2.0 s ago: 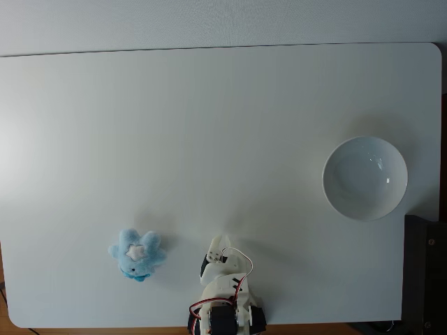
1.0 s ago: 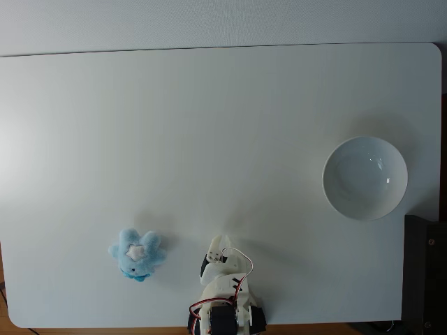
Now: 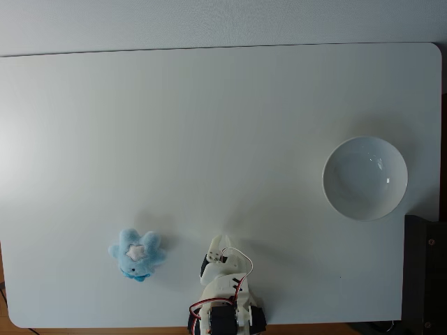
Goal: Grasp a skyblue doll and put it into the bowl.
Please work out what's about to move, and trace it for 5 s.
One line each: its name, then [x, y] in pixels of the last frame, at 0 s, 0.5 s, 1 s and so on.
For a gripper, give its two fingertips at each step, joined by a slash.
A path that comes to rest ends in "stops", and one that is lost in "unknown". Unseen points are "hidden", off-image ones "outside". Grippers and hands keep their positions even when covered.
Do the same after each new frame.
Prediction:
gripper: [218, 219]/[219, 220] [218, 219]/[219, 220] [217, 214]/[218, 215] [209, 217]/[207, 223] [176, 242]/[175, 254] [147, 267]/[152, 270] [109, 238]/[130, 259] [104, 227]/[138, 263] [129, 237]/[164, 282] [125, 229]/[165, 270] [126, 227]/[166, 265]

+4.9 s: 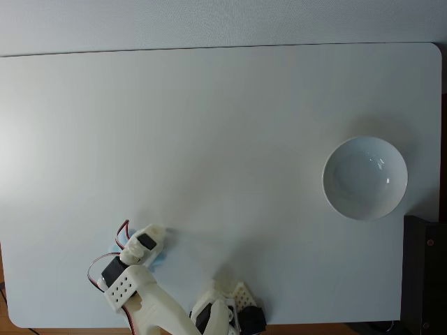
sky-blue plush doll: [138, 253] [140, 252] [140, 240] [139, 226] [162, 220] [224, 217] [313, 182] [372, 168] [396, 161] [386, 158] [386, 156]
gripper: [127, 227]/[166, 266] [129, 220]/[153, 245] [126, 220]/[133, 226] [114, 200]/[121, 206] [141, 197]/[145, 201] [218, 206]/[216, 205] [330, 159]/[321, 158] [433, 153]/[420, 153] [425, 145]/[415, 146] [418, 146]/[409, 147] [420, 145]/[399, 147]

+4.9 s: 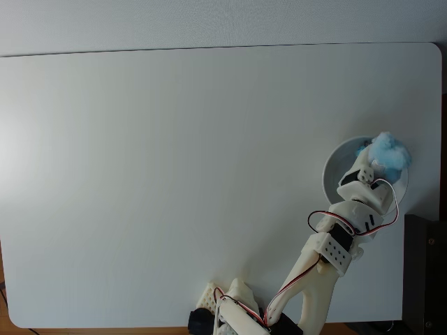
sky-blue plush doll: [387, 157] [383, 153] [379, 148] [377, 149] [371, 176] stops
gripper: [420, 145]/[407, 146] [410, 157]/[364, 158] [408, 159]/[361, 160] [408, 162]/[359, 165] [403, 179]/[345, 188] [395, 162]/[342, 169] [304, 138]/[288, 151] [239, 202]/[235, 215] [221, 255]/[220, 262] [217, 234]/[216, 244] [216, 209]/[215, 219]

